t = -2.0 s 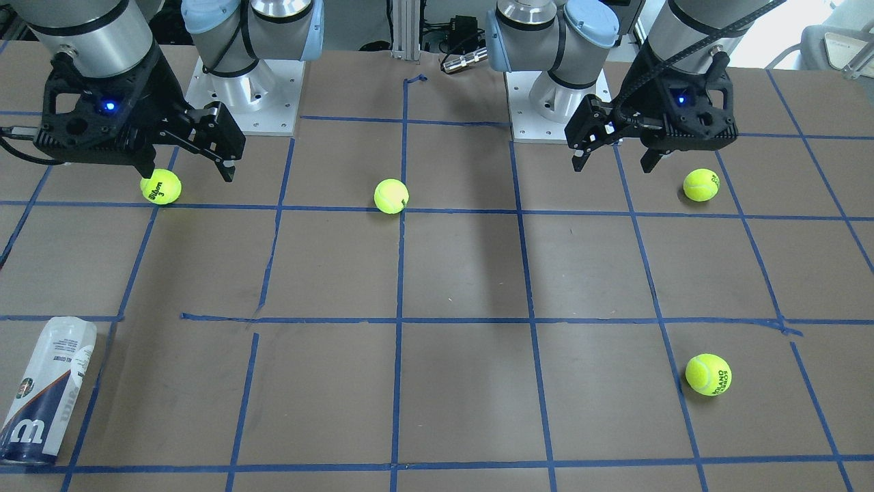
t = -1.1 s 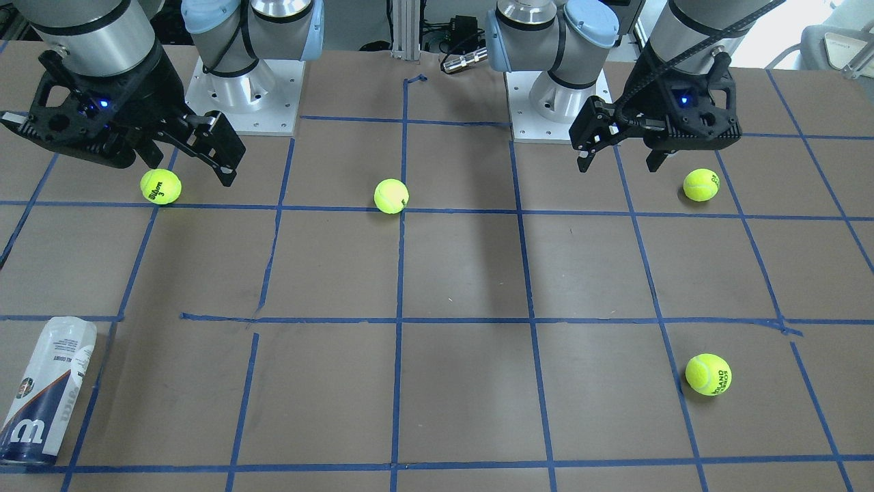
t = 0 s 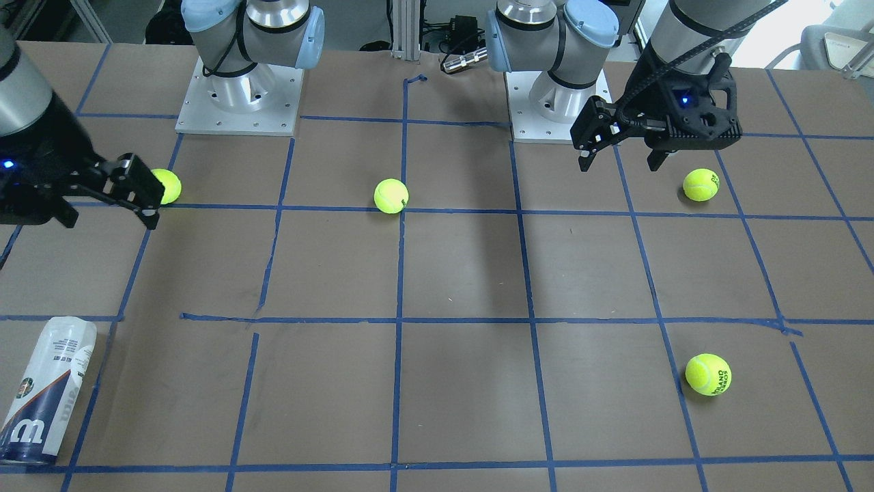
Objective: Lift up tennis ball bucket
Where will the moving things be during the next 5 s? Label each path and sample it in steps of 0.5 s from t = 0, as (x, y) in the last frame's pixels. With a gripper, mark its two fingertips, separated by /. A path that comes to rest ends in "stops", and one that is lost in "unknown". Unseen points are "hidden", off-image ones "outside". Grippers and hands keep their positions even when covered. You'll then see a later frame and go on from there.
white and blue tennis ball can: (48, 390) (48, 390) (48, 390) (48, 390) (48, 390) (48, 390) (48, 390) (48, 390) (47, 390) (61, 384) (139, 379)
robot's right gripper: (155, 223)/(80, 221) (85, 307)/(15, 301) (62, 384)/(1, 379) (72, 406)/(15, 402) (84, 399)/(29, 396) (88, 396)/(32, 394) (90, 396)/(36, 394) (83, 396)/(39, 395) (72, 397)/(40, 396) (88, 389)/(49, 391) (174, 376)/(133, 390)

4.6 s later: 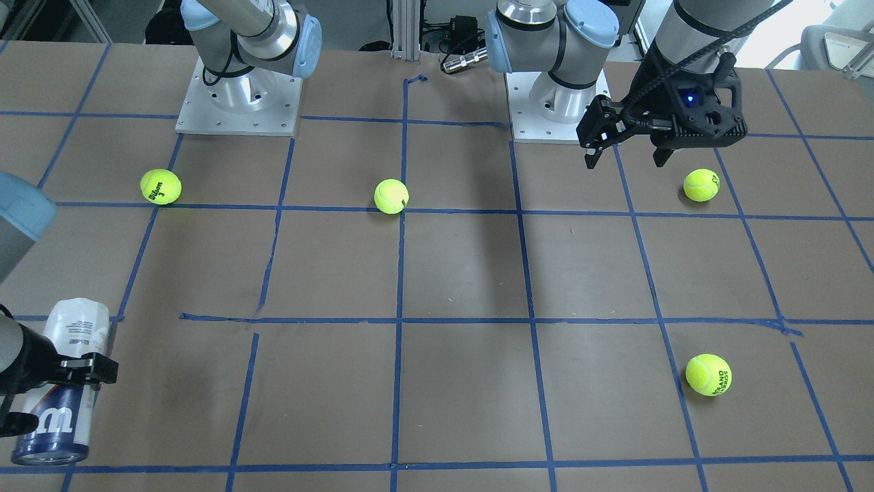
white and blue tennis ball can: (64, 383) (161, 378) (258, 373) (337, 365) (395, 353) (454, 341) (457, 335) (457, 329) stops
robot's left gripper: (653, 163)/(591, 165) (658, 163)/(595, 166) (660, 163)/(597, 166) (663, 163)/(600, 166) (686, 168)/(623, 168) stops
robot's right gripper: (103, 385)/(62, 390) (197, 373)/(156, 392) (293, 359)/(261, 390) (365, 348)/(346, 384) (423, 343)/(419, 378) (458, 326)/(463, 360) (471, 316)/(476, 351) (463, 312)/(467, 347) (459, 309)/(463, 345) (459, 304)/(464, 347) (461, 302)/(466, 346)

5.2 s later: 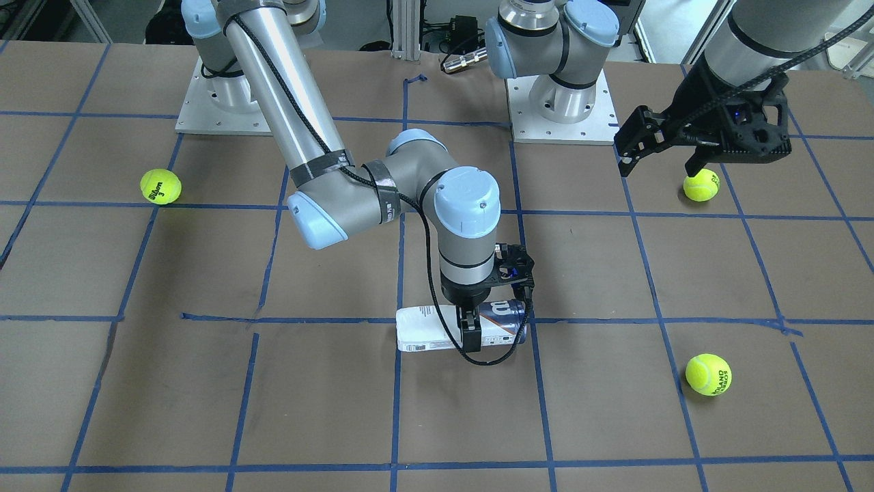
white and blue tennis ball can: (460, 325) (460, 325) (460, 325) (460, 325) (460, 325) (460, 325) (460, 325) (460, 325) (459, 325) (465, 329) (475, 335)
robot's left gripper: (684, 173)/(624, 173) (683, 172)/(622, 173) (643, 197)/(589, 193) (588, 243)/(542, 234) (560, 277)/(520, 266) (550, 304)/(512, 292) (538, 311)/(502, 300) (529, 313)/(495, 303) (509, 314)/(477, 302) (500, 313)/(481, 307) (496, 318)/(496, 318)
robot's right gripper: (462, 299)/(468, 344) (432, 290)/(429, 340) (343, 265)/(316, 321) (297, 219)/(237, 263) (265, 193)/(191, 217) (246, 176)/(169, 189) (245, 176)/(167, 182) (237, 177)/(159, 181) stops

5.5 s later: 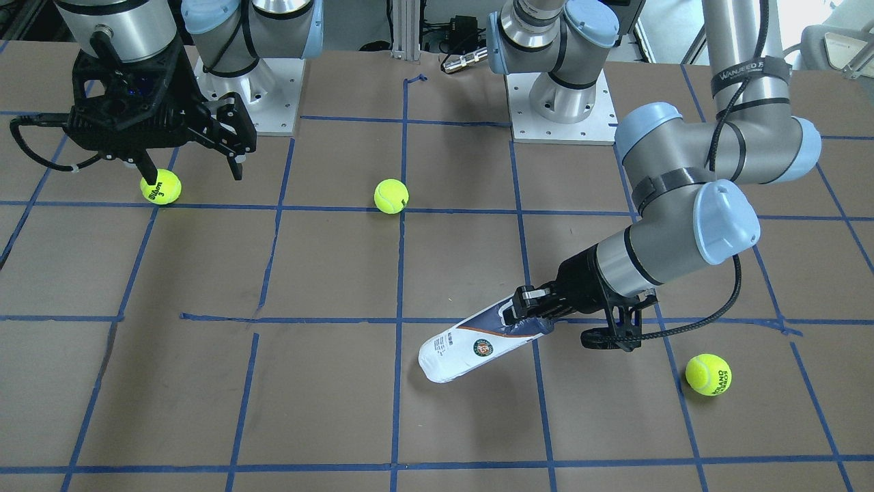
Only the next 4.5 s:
white and blue tennis ball can: (485, 340) (509, 350) (514, 354) (515, 355) (511, 345) (508, 338) stops
robot's left gripper: (506, 320)/(506, 320) (515, 324)/(515, 324) (510, 324)/(510, 324) (508, 325)/(508, 325) (498, 320)/(498, 320) (514, 315)/(479, 311) (538, 292)/(475, 283) (582, 268)/(514, 263) (662, 236)/(592, 235) (676, 207)/(608, 205)

